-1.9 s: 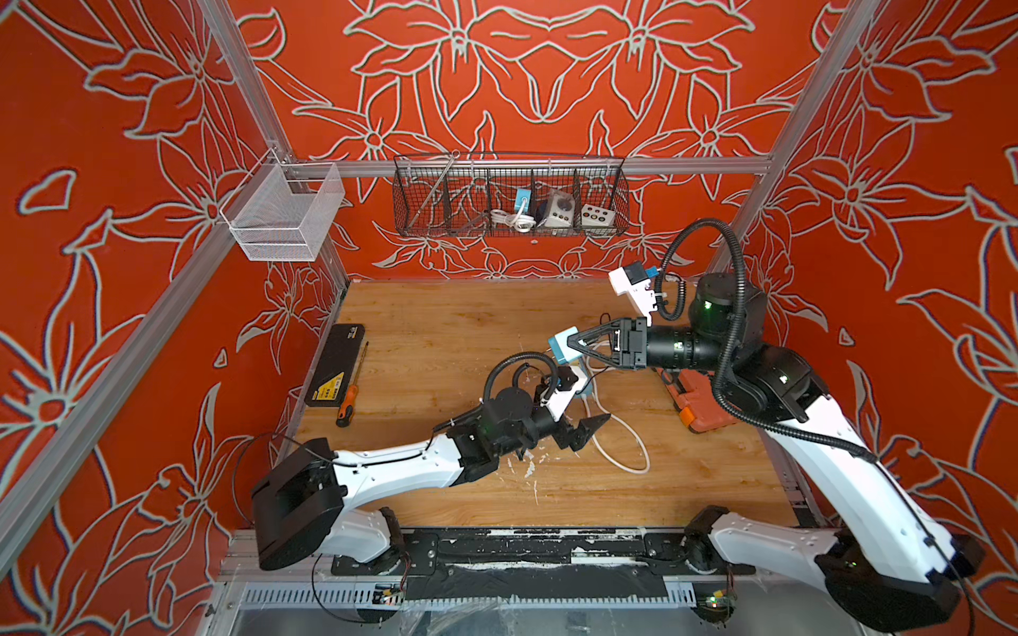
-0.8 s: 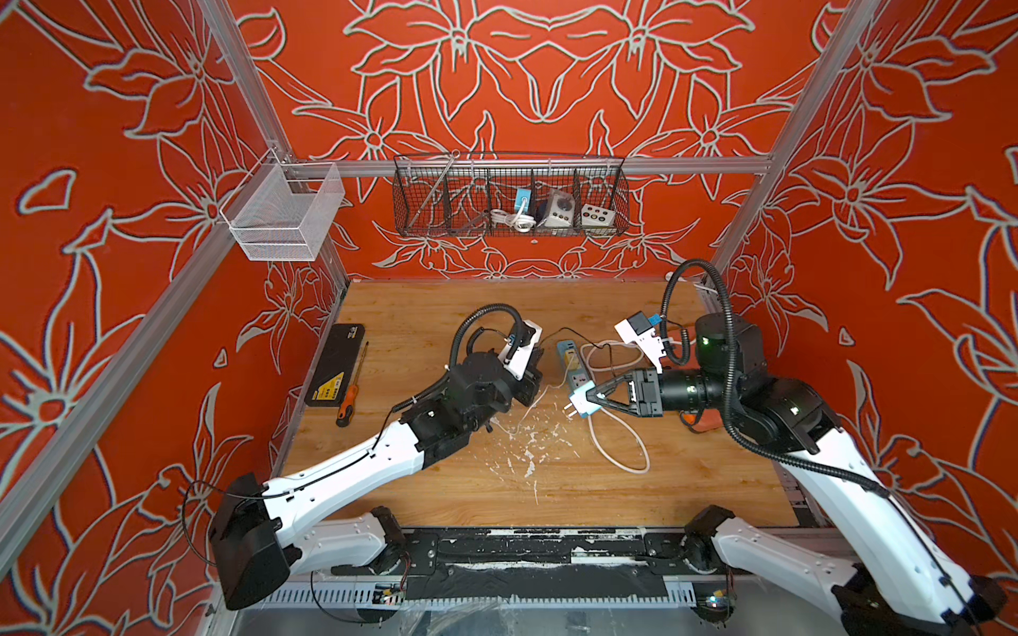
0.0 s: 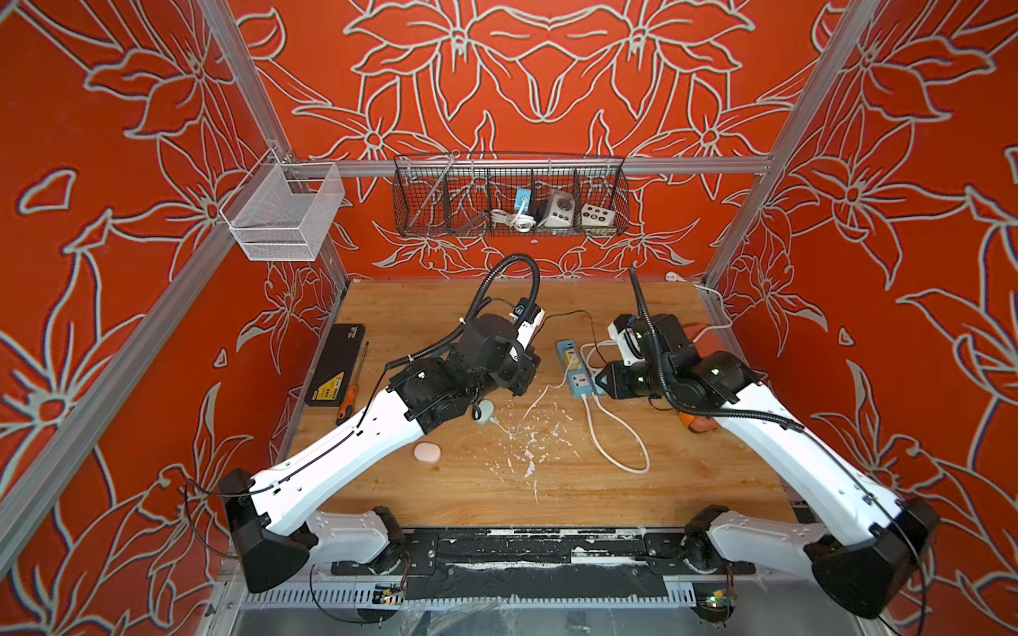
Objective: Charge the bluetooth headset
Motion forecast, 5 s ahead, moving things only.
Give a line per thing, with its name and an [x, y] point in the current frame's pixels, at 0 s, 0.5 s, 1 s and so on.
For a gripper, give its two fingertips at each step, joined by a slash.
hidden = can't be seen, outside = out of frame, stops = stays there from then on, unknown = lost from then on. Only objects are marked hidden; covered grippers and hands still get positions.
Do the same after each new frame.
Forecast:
blue and white charger plug: [600, 380] [592, 367] [586, 367] [581, 367] [577, 367] [575, 367] [574, 368] [573, 369] hidden hidden hidden
black charging cable: [546, 321] [536, 328] [534, 330] [530, 334] [528, 337] stops
robot's right gripper: [597, 380]/[608, 379] [592, 366]/[603, 365] [583, 371]/[593, 370] [578, 372]/[587, 372] [575, 371]/[585, 370] [576, 370]/[586, 369] [575, 373]/[585, 372] [574, 376]/[583, 374] [572, 376]/[582, 374] [572, 374]/[582, 373] [578, 379]/[589, 378]

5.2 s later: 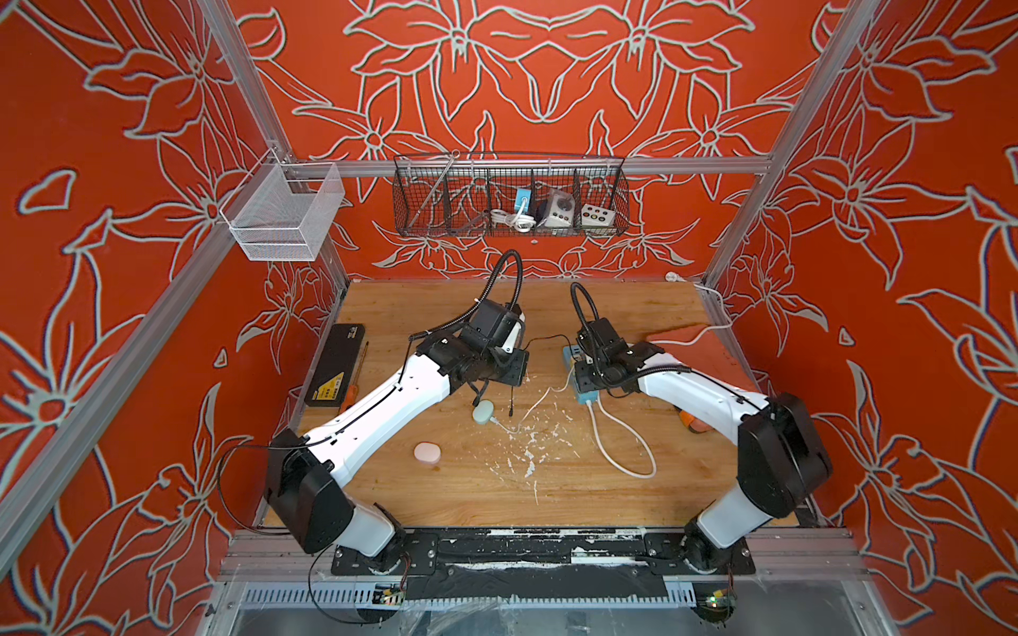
black charging cable: [525, 345] [530, 353] [542, 381] [550, 395] [551, 397] [557, 389] [560, 380] [561, 378] [564, 380] [566, 383] [570, 395]
robot's left gripper: [519, 366]/[520, 367] [523, 365]/[524, 365] [543, 391]/[543, 391] [553, 400]/[553, 401] [551, 395]/[552, 395] [507, 388]/[530, 396] [501, 411]/[521, 417] [522, 408]/[535, 414] [531, 418]/[537, 421] stops
robot's right gripper: [580, 378]/[596, 375] [581, 383]/[594, 380] [549, 418]/[562, 407] [537, 424]/[547, 412] [540, 420]/[540, 419] [548, 406]/[549, 406] [550, 390]/[551, 390] [550, 388]/[551, 388] [556, 383]/[557, 382] [561, 387]/[562, 386] [579, 414]/[586, 408]

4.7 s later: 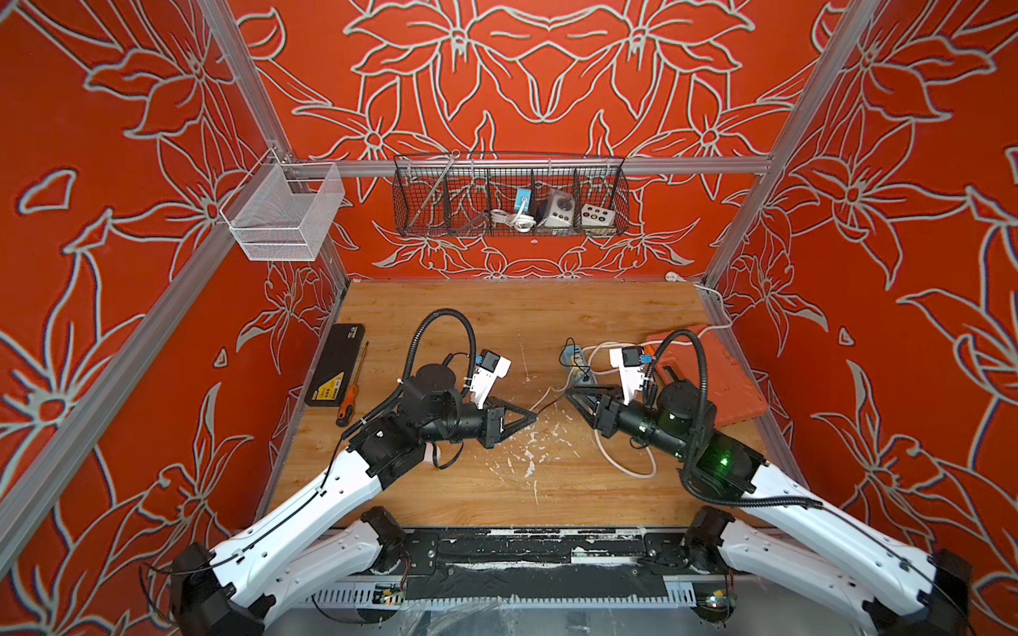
black charging cable: [566, 385] [573, 402] [573, 410] [569, 412] [569, 411] [569, 406] stops
robot's left gripper: [533, 418]/[534, 419] [531, 427]/[532, 428] [531, 447]/[531, 448] [532, 445]/[533, 445] [532, 442]/[532, 442] [497, 396]/[515, 408] [439, 402]/[465, 393] [411, 424]/[444, 412] [409, 437]/[444, 428] [418, 448]/[451, 440] [426, 456]/[456, 449]
robot's right gripper: [566, 393]/[573, 389] [575, 421]/[580, 412] [549, 437]/[550, 421] [540, 448]/[539, 434] [536, 446]/[536, 444] [537, 431]/[537, 430] [538, 405]/[539, 404] stops

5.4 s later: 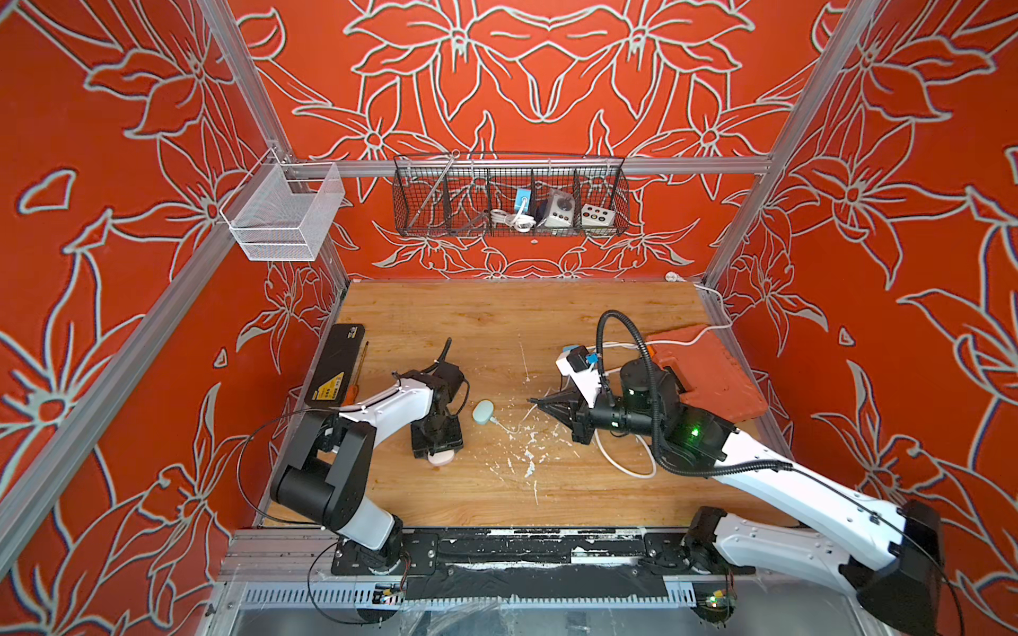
black charging cable: [566, 399] [566, 399] [566, 399] [555, 401] [544, 403] [541, 400] stops
pink earbud case: [441, 455] [442, 453] [453, 405] [459, 386] [462, 384] [467, 382] [470, 379] stops
robot's left gripper: [430, 457]/[454, 451] [432, 455]/[454, 448] [445, 408]/[466, 396] [454, 389]/[468, 370] [462, 392]/[470, 370] [469, 388]/[475, 366] [471, 387]/[476, 364] [472, 385]/[477, 362] stops
robot's right gripper: [539, 404]/[539, 403] [539, 407]/[540, 406] [539, 407]/[539, 406] [518, 404]/[519, 403] [502, 398]/[503, 397] [495, 394]/[496, 393] [493, 390]/[493, 389] [491, 388]/[491, 387] stops

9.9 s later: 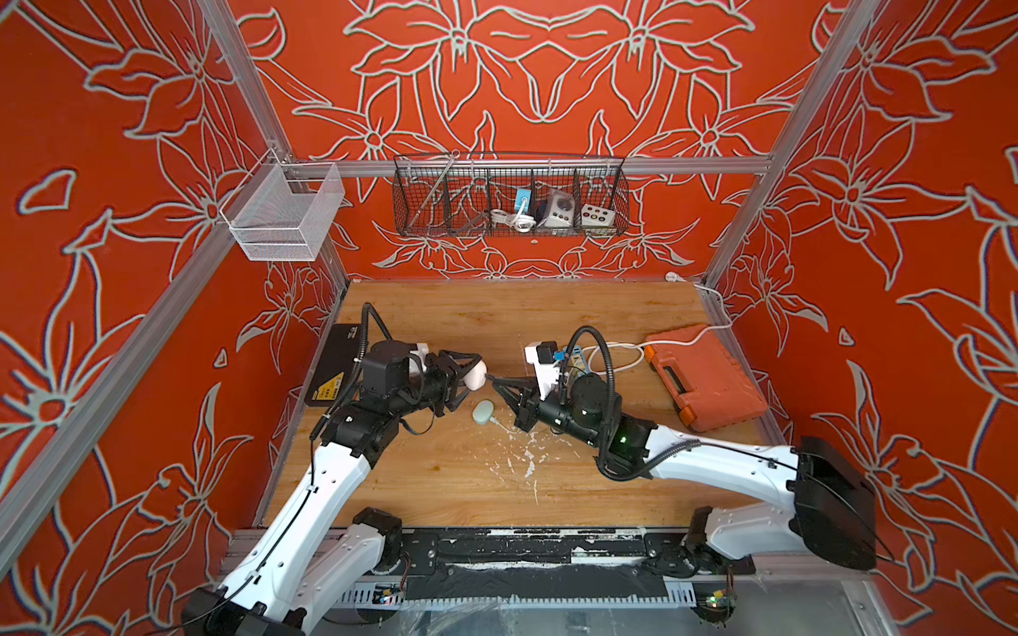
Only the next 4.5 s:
black charging cable: [539, 396] [539, 396] [539, 396] [538, 396] [537, 396] [536, 397] [531, 406] [521, 391] [520, 398] [519, 417]
pink earbud case: [474, 375] [476, 374] [476, 374] [476, 373] [475, 372] [473, 372] [468, 385] [452, 372] [447, 390] [444, 430]
robot's left gripper: [475, 381]/[480, 360] [476, 380]/[481, 359] [477, 380]/[481, 358] [477, 378]/[482, 358] [476, 375]/[481, 355] [474, 375]/[480, 355] [468, 391]/[477, 371] [447, 381]/[456, 361] [445, 388]/[454, 367] [441, 443]/[452, 421]
robot's right gripper: [493, 383]/[494, 382] [495, 384]/[496, 383] [494, 384]/[495, 384] [491, 383]/[492, 382] [489, 380]/[490, 379] [488, 380]/[489, 379] [507, 389]/[516, 381] [541, 404]/[551, 396] [563, 408]/[574, 401] [564, 409]/[575, 403]

